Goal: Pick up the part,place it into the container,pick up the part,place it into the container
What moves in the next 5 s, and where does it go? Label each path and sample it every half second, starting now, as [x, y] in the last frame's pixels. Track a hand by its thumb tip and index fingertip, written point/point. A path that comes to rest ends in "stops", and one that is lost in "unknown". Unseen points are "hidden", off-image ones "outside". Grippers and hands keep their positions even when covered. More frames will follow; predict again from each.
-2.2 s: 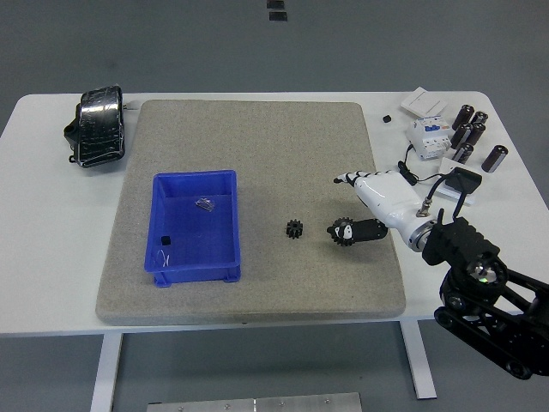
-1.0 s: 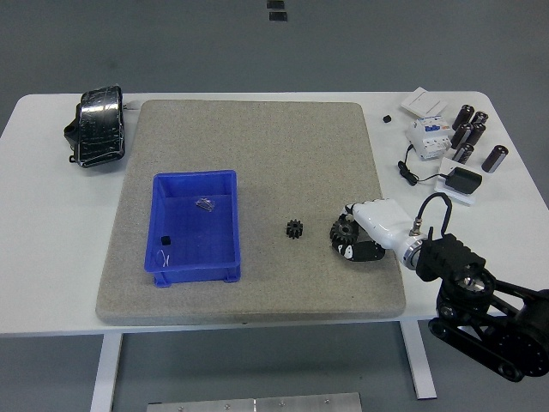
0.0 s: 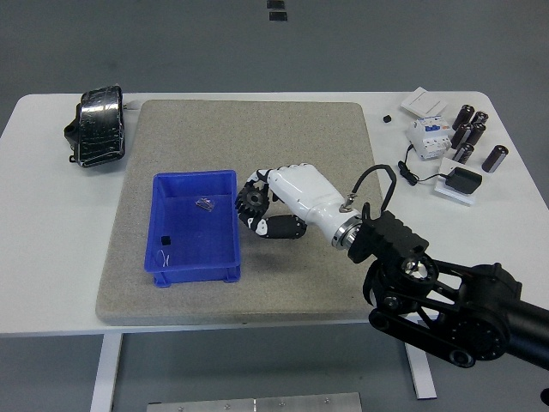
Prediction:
large black gear: [252, 201] [203, 228] [195, 235] [184, 247] stops
small black gear: hidden hidden hidden hidden [294, 228] [294, 228] [294, 228] [294, 229] [293, 230] [293, 231] [280, 230]
white five-fingered robot hand: [241, 215]/[248, 185] [196, 245]/[196, 212] [194, 247]/[193, 199] [224, 235]/[224, 172] [274, 221]/[276, 172] [283, 245]/[280, 204] [285, 247]/[287, 215] [285, 245]/[288, 219] [287, 240]/[288, 221] [288, 237]/[289, 221] [267, 223]/[269, 211]

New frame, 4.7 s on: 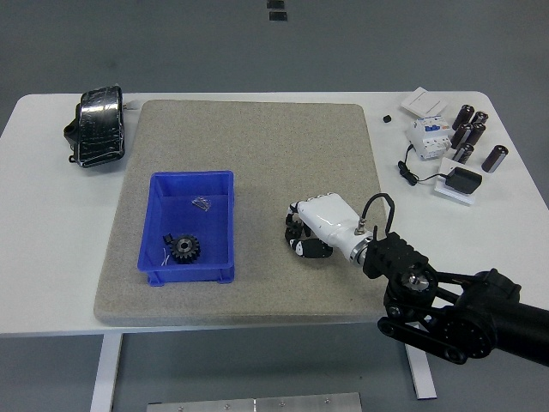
small black gear: [293, 231] [270, 229] [281, 234] [283, 236] [283, 236] [283, 236] [283, 236] [283, 234] [279, 232] [271, 222] [203, 200]
white five-fingered robot hand: [287, 236]/[288, 221] [253, 215]/[256, 204] [212, 209]/[215, 202] [244, 191]/[243, 168] [280, 241]/[274, 194] [282, 257]/[278, 217] [280, 251]/[280, 223] [284, 243]/[284, 223] [281, 240]/[278, 221] [274, 231]/[270, 213] [207, 210]/[202, 190]

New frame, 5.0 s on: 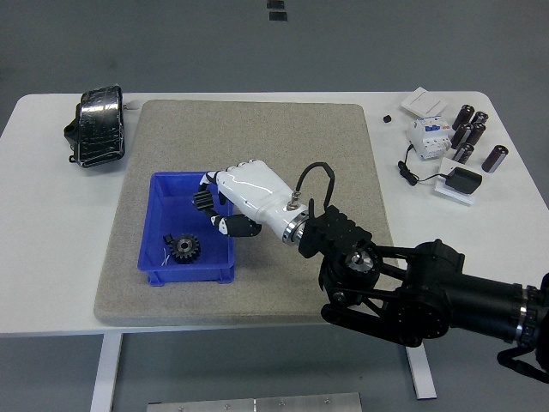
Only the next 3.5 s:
small black gear: [203, 200] [210, 235] [206, 244] stops
white five-fingered robot hand: [207, 210]/[202, 190] [205, 239]/[195, 204] [214, 216]/[211, 170] [277, 165]/[286, 134] [342, 150]/[355, 127] [361, 151]/[375, 130] [377, 143]/[391, 123] [388, 136]/[401, 117]

